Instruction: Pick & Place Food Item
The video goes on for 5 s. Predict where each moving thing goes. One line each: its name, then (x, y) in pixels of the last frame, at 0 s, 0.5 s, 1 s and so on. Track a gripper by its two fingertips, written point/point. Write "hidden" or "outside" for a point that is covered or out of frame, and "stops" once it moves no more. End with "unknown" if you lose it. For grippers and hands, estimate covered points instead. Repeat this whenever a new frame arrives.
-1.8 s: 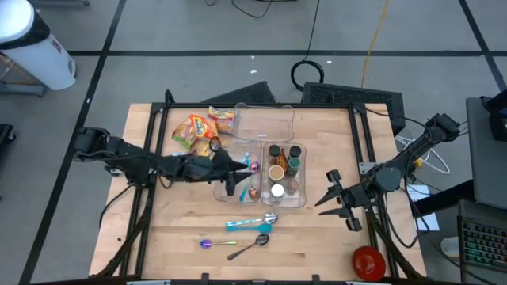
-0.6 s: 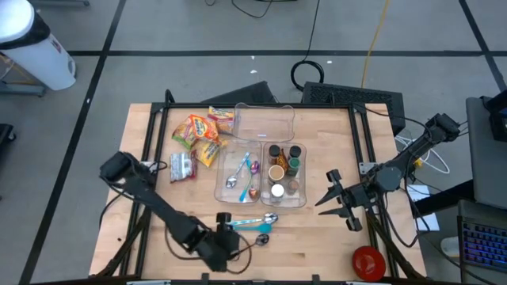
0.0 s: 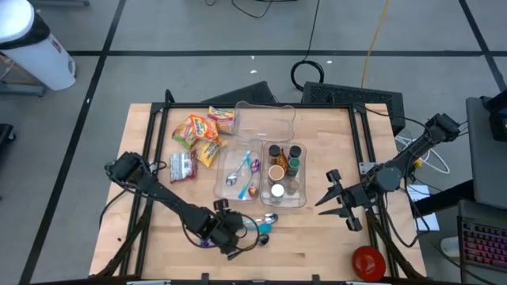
silver spoon with light blue handle: (254, 220) (255, 221) (255, 221) (255, 222) (255, 222) (255, 222) (255, 222) (254, 220) (252, 215) (235, 198) (214, 178)
robot's left gripper: (236, 219)/(238, 230) (233, 220)/(235, 230) (234, 227)/(235, 237) (236, 223)/(237, 234) (239, 230)/(241, 240) (241, 224)/(243, 234) (239, 224)/(242, 233) (239, 226)/(239, 228) (243, 225)/(243, 227) (210, 194)/(211, 195) (201, 189)/(202, 189)

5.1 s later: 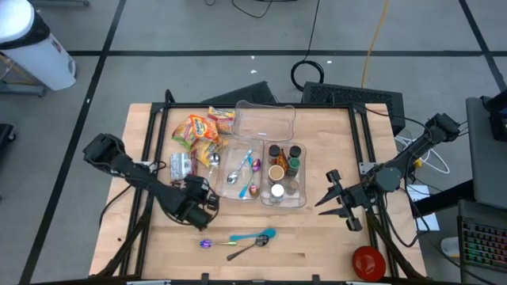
silver spoon with light blue handle: (210, 174) (221, 170) (232, 165) (243, 161) (247, 168) (251, 176) stops
robot's left gripper: (204, 189)/(206, 190) (204, 190)/(206, 191) (211, 187)/(213, 188) (236, 176)/(238, 177) (242, 179)/(244, 180) (241, 178)/(245, 181) (244, 183)/(250, 193) (245, 228)/(243, 244) (244, 238)/(242, 252) (242, 228)/(242, 242) (240, 233)/(240, 241)

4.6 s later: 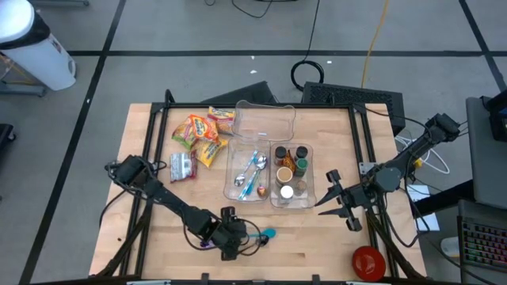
teal plastic spoon: (255, 235) (257, 236) (258, 236) (248, 233) (238, 231) (232, 230) (232, 230) (232, 230) (234, 230) (240, 207) (246, 184)
robot's left gripper: (241, 228)/(242, 241) (239, 235)/(239, 241) (240, 236)/(240, 236) (229, 235)/(229, 235) (231, 232)/(232, 235) (231, 223)/(233, 234) (230, 224)/(231, 233) (230, 229)/(230, 230) (234, 229)/(234, 230) (242, 197)/(243, 199) (252, 170)/(253, 171)

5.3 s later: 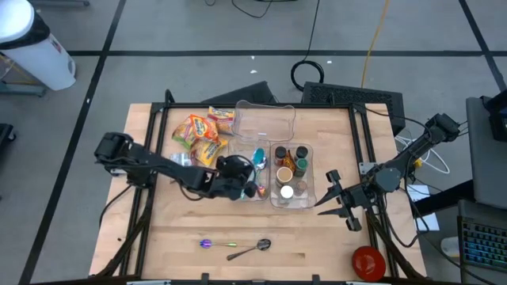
robot's left gripper: (253, 167)/(254, 167) (249, 173)/(250, 173) (248, 171)/(249, 171) (251, 174)/(252, 174) (249, 172)/(253, 175) (248, 171)/(256, 177) (251, 168)/(258, 176) (259, 217)/(257, 232) (252, 251)/(248, 265) (252, 247)/(250, 260) (247, 238)/(245, 250)

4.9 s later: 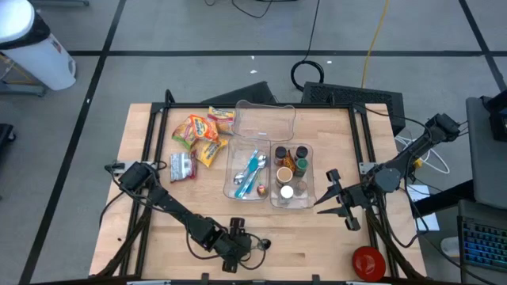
dark metal spoon: (252, 249) (253, 244) (254, 240) (255, 234) (255, 211) (253, 182) (251, 174) (249, 167) (250, 169) (251, 171) (252, 172)
robot's left gripper: (248, 240)/(246, 252) (245, 238)/(244, 243) (246, 239)/(246, 240) (251, 237)/(251, 237) (255, 212)/(255, 212) (252, 177)/(252, 177) (248, 168)/(248, 169) (248, 169)/(248, 169) (248, 170)/(248, 170) (249, 171)/(249, 171) (249, 171)/(253, 176)

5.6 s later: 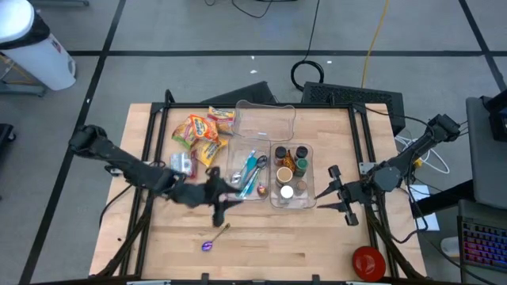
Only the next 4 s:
robot's left gripper: (244, 190)/(245, 199) (227, 236)/(225, 246) (213, 241)/(214, 249) (210, 233)/(212, 240) (210, 232)/(212, 240) (211, 243)/(210, 252) (208, 248)/(206, 257) (210, 245)/(208, 253) (199, 237)/(199, 245)
robot's right gripper: (316, 207)/(314, 200) (314, 187)/(314, 180) (320, 175)/(320, 169) stops

